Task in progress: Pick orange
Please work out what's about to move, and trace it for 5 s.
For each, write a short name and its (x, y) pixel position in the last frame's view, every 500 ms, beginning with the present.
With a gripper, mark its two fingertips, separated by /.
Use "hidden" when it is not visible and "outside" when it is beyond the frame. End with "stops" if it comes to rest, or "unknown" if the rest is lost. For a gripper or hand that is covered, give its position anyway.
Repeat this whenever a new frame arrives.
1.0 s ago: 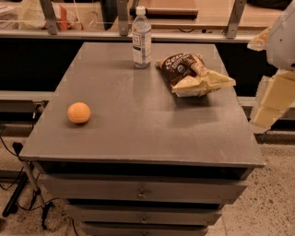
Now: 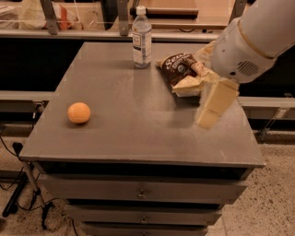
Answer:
robot gripper: (201, 126)/(195, 55) (162, 127)/(162, 60) (160, 127)/(160, 59) (147, 129)/(150, 67) (130, 134)/(136, 77) (111, 138)/(115, 83) (94, 140)/(96, 86) (85, 137)/(87, 86) (77, 135)/(77, 86) (72, 125)/(72, 98) (75, 120)/(74, 101)

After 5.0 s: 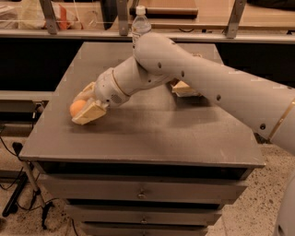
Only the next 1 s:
orange: (81, 110) (77, 101) (69, 89)
robot gripper: (75, 120)/(74, 101) (71, 112)/(70, 92) (64, 101)/(61, 80)

